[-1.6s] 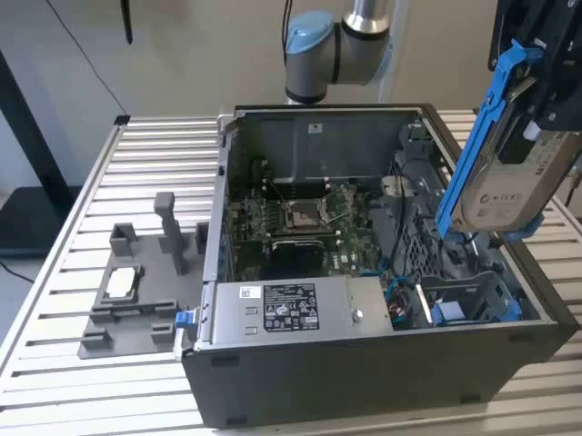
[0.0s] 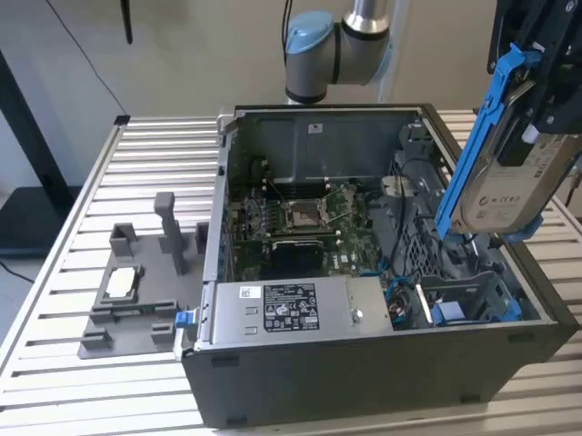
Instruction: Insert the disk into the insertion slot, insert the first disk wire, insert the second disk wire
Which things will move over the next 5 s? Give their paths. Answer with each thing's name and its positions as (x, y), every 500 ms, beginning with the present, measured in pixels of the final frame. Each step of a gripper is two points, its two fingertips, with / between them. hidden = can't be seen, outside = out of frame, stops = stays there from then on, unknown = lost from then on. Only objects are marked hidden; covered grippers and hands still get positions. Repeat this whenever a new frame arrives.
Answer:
hard disk in blue caddy: (518, 156) (518, 165) (518, 174) (518, 183) (518, 193) (517, 204) (513, 214) (508, 223) (504, 231) (501, 237) (500, 240)
black Robotiq gripper: (509, 165)/(503, 153) (509, 175)/(502, 162) (508, 184)/(502, 171) (507, 193)/(501, 181) (507, 203)/(501, 190) (505, 213)/(499, 201) (501, 224)/(495, 211) (497, 233)/(490, 221) (492, 241)/(486, 229) (489, 247)/(483, 234) (487, 250)/(482, 237)

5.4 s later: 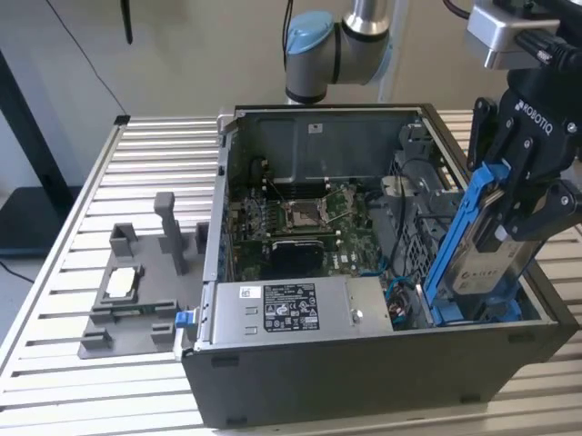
hard disk in blue caddy: (498, 242) (496, 246) (493, 250) (491, 254) (487, 259) (486, 261) (485, 264) (486, 270) (486, 276) stops
black Robotiq gripper: (486, 252)/(481, 239) (484, 255)/(478, 242) (481, 259)/(475, 246) (478, 262)/(473, 249) (475, 268)/(469, 255) (472, 270)/(467, 258) (472, 273)/(466, 257) (476, 278)/(462, 248) (479, 283)/(458, 239) (480, 284)/(458, 238) (477, 281)/(460, 243)

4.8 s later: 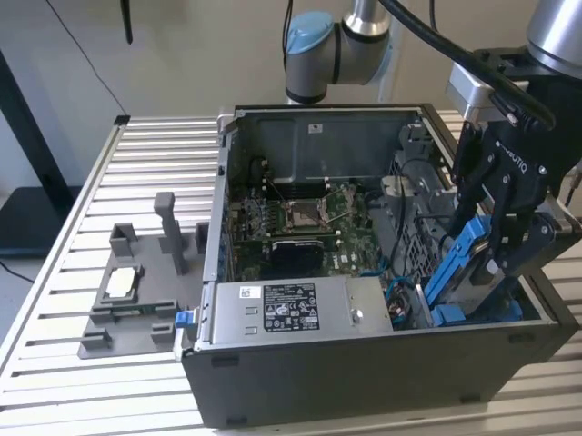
hard disk in blue caddy: (486, 277) (484, 274) (483, 271) (482, 271) (479, 275) (473, 287) (465, 302) (456, 319) stops
black Robotiq gripper: (479, 283)/(458, 239) (474, 277)/(463, 250) (471, 272)/(466, 257) (470, 271)/(465, 256) (470, 270)/(463, 252) (468, 267)/(459, 243) (470, 262)/(458, 235) (475, 253)/(461, 228) (474, 242)/(461, 217) (473, 234)/(461, 209) (473, 231)/(461, 206)

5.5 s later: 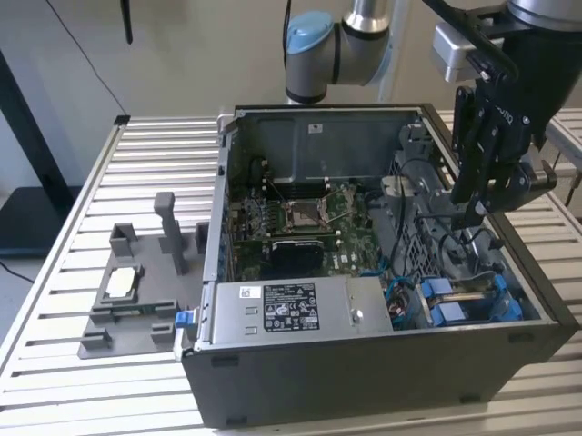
black Robotiq gripper: (469, 226)/(458, 203) (468, 229)/(457, 206) (466, 230)/(457, 210) (464, 229)/(458, 215) (463, 228)/(459, 220) (463, 232)/(460, 227) (465, 239)/(463, 235) (467, 247)/(465, 243) (469, 255)/(467, 250) (472, 260)/(469, 255) (475, 263)/(473, 258)

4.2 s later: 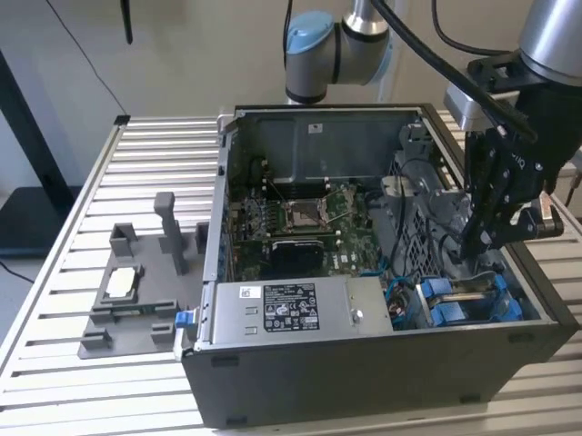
black Robotiq gripper: (470, 258)/(467, 253) (473, 261)/(471, 256) (477, 264)/(474, 259) (479, 267)/(477, 262) (480, 270)/(477, 266) (480, 273)/(477, 269) (481, 277)/(478, 272) (481, 280)/(478, 275) stops

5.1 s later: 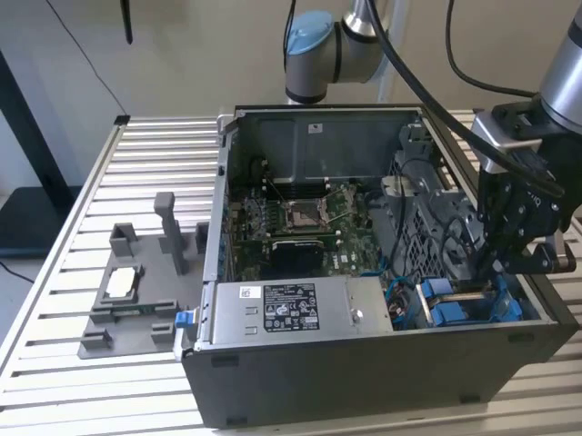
black Robotiq gripper: (481, 282)/(478, 277) (481, 282)/(478, 277) (481, 282)/(478, 278) (481, 283)/(478, 278) (480, 283)/(478, 279) (480, 284)/(477, 279) (479, 285)/(476, 280) (479, 286)/(476, 281) (479, 287)/(476, 283) (483, 283)/(479, 274) (490, 274)/(484, 259)

